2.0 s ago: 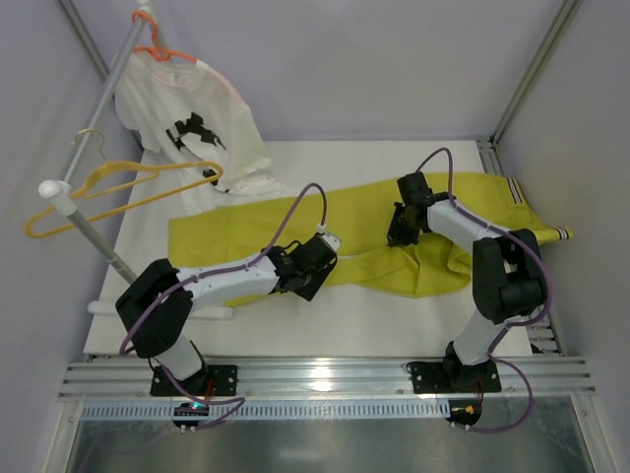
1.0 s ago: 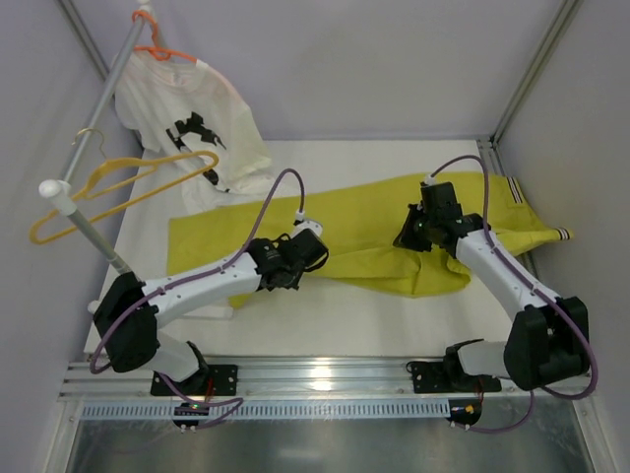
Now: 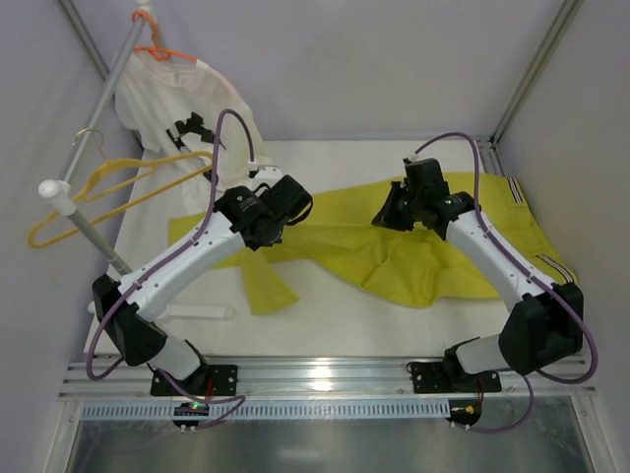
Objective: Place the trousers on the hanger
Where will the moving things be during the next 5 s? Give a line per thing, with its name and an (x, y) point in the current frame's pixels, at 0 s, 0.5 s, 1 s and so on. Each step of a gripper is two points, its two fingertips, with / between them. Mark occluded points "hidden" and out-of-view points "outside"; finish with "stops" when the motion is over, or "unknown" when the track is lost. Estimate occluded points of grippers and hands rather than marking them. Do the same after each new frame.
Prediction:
robot's left gripper: (257, 236)/(257, 236) (239, 244)/(242, 245) (219, 235)/(227, 238) (225, 234)/(235, 237) (236, 276)/(257, 280) (241, 279)/(242, 280) (213, 261)/(215, 262) (198, 254)/(201, 255) (186, 254)/(190, 256) (193, 248)/(211, 250) (242, 242)/(262, 243)
robot's right gripper: (376, 222)/(376, 222) (354, 224)/(354, 224) (369, 238)/(370, 238) (369, 232)/(378, 234) (371, 227)/(380, 229) (374, 224)/(383, 226) (377, 224)/(386, 226) (379, 229)/(389, 231) (383, 230)/(393, 232) (388, 235)/(398, 237) (354, 209)/(366, 211)

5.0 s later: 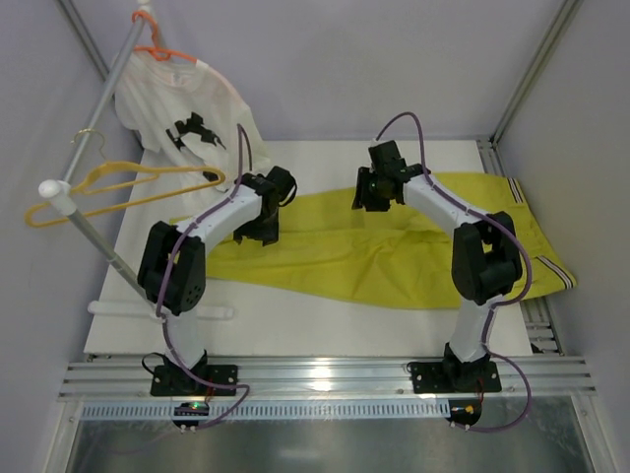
yellow trousers: (380, 240) (378, 241) (376, 241) (373, 242) (371, 243) (368, 243) (365, 243) (361, 243) stops
robot's left gripper: (241, 243)/(262, 244) (263, 209)/(282, 209) (258, 226)/(277, 226) (229, 217)/(246, 214) (223, 221)/(243, 218) (247, 230)/(267, 227) (258, 227)/(259, 227) (240, 218)/(240, 218) (241, 228)/(245, 228) (281, 236)/(293, 236) (307, 243)/(322, 243)
robot's right gripper: (355, 207)/(367, 209) (362, 209)/(374, 211) (398, 216)/(415, 221) (368, 226)/(384, 231) (341, 221)/(356, 228) (374, 215)/(390, 221) (405, 226)/(423, 232) (396, 232)/(412, 238) (376, 225)/(392, 232) (368, 219)/(384, 227) (464, 226)/(478, 242)

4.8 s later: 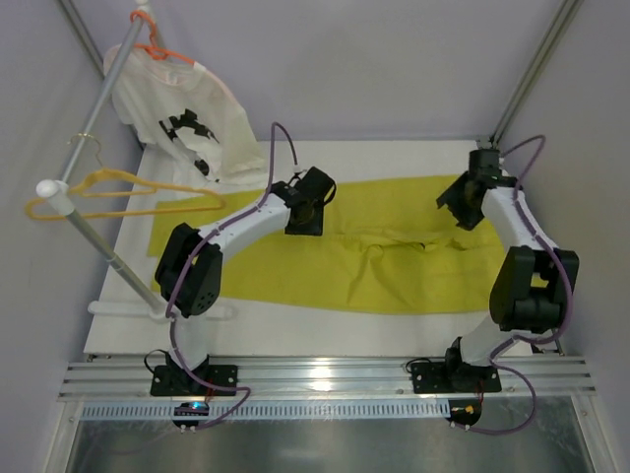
yellow hanger: (120, 198) (120, 194) (117, 193) (117, 191) (114, 189) (116, 190) (115, 189) stops
robot's left gripper: (300, 234)/(315, 234) (296, 267)/(312, 268) (305, 257)/(323, 257) (305, 260)/(326, 261) (294, 243)/(318, 241) (260, 259)/(283, 250) (245, 281)/(262, 269) (259, 260)/(275, 252) (236, 254)/(252, 244) (213, 286)/(223, 274) (211, 293)/(220, 278)
robot's right gripper: (437, 209)/(453, 224) (479, 244)/(492, 261) (516, 289)/(523, 313) (535, 287)/(539, 313) (535, 301)/(535, 301) (541, 301)/(541, 301) (534, 292)/(534, 292) (532, 286)/(532, 286) (524, 278)/(524, 278) stops

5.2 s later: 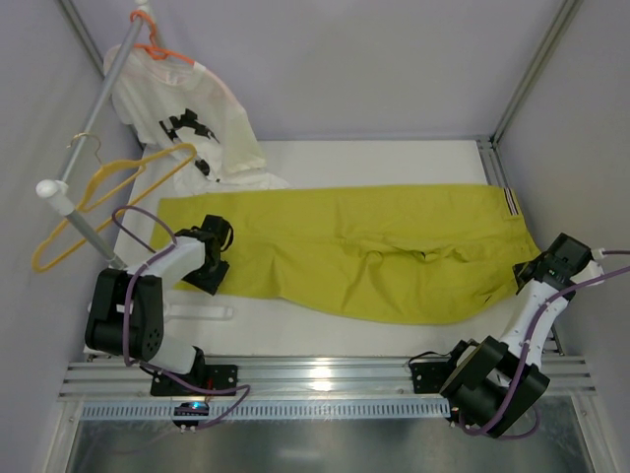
yellow trousers: (356, 250) (357, 250) (358, 250) (360, 253) (360, 254) (359, 254) (354, 253) (355, 252) (359, 246) (361, 239) (362, 235)
white and grey clothes rack: (108, 182) (108, 182) (108, 182) (105, 184) (96, 189) stops
robot's left gripper: (213, 291)/(219, 281) (214, 284)/(214, 284) (197, 272)/(197, 272) (192, 255)/(192, 255) (193, 242)/(193, 242) (199, 236)/(199, 236) (240, 235)/(240, 235) (238, 218)/(238, 218) (209, 213)/(209, 213) (206, 201)/(206, 201) (202, 197)/(202, 197)
robot's right gripper: (521, 277)/(521, 277) (525, 279)/(525, 279) (540, 275)/(540, 275) (552, 269)/(552, 269) (557, 259)/(557, 259) (557, 254)/(557, 254) (547, 246)/(547, 246) (545, 244)/(545, 244) (549, 240)/(549, 240) (534, 206)/(534, 206) (529, 198)/(529, 198)

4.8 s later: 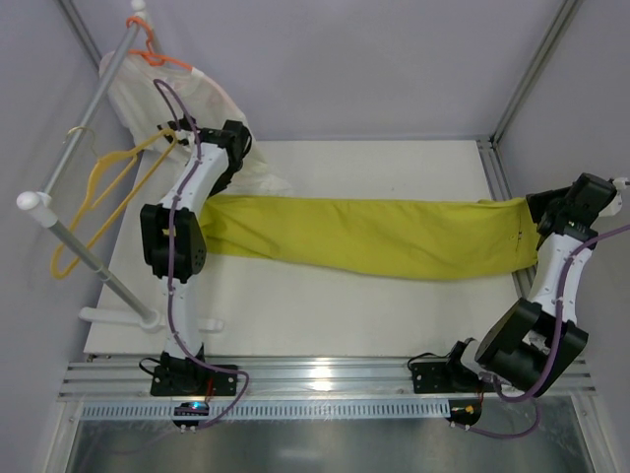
yellow trousers: (362, 236) (362, 235) (364, 232) (364, 229) (363, 226) (359, 230) stops
robot's left gripper: (202, 198)/(202, 198) (201, 195)/(201, 195) (198, 195)/(198, 195) (196, 195)/(196, 195) (196, 195)/(196, 195) (193, 197)/(202, 192) (217, 209)/(236, 204) (262, 236)/(285, 236) (272, 258)/(293, 258) (226, 251)/(247, 248) (181, 238)/(198, 235)
robot's right gripper: (530, 198)/(530, 198) (531, 197)/(531, 197) (549, 198)/(549, 198) (547, 186)/(547, 186) (527, 180)/(527, 180) (513, 165)/(520, 179) (465, 206)/(476, 222) (452, 257)/(462, 272) (464, 269)/(464, 269) (475, 252)/(480, 258) (417, 241)/(429, 256)

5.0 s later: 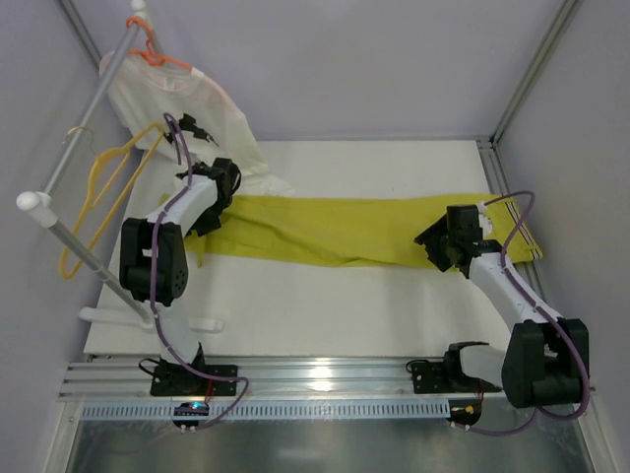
yellow hanger: (111, 183) (109, 184) (109, 185) (111, 187) (114, 186) (110, 188) (112, 184) (112, 186) (112, 188) (107, 191) (99, 195)
robot's left gripper: (181, 238)/(198, 235) (169, 212)/(185, 211) (214, 225)/(233, 226) (203, 240)/(222, 242) (194, 239)/(213, 240) (196, 248)/(208, 248) (201, 202)/(201, 202) (174, 185)/(185, 184) (212, 228)/(234, 226) (207, 249)/(226, 237) (205, 242)/(212, 233)
robot's right gripper: (417, 241)/(429, 256) (405, 249)/(415, 261) (419, 255)/(419, 255) (453, 252)/(453, 252) (450, 254)/(450, 254) (449, 255)/(449, 255) (446, 259)/(446, 259) (444, 257)/(444, 257) (443, 256)/(443, 256) stops

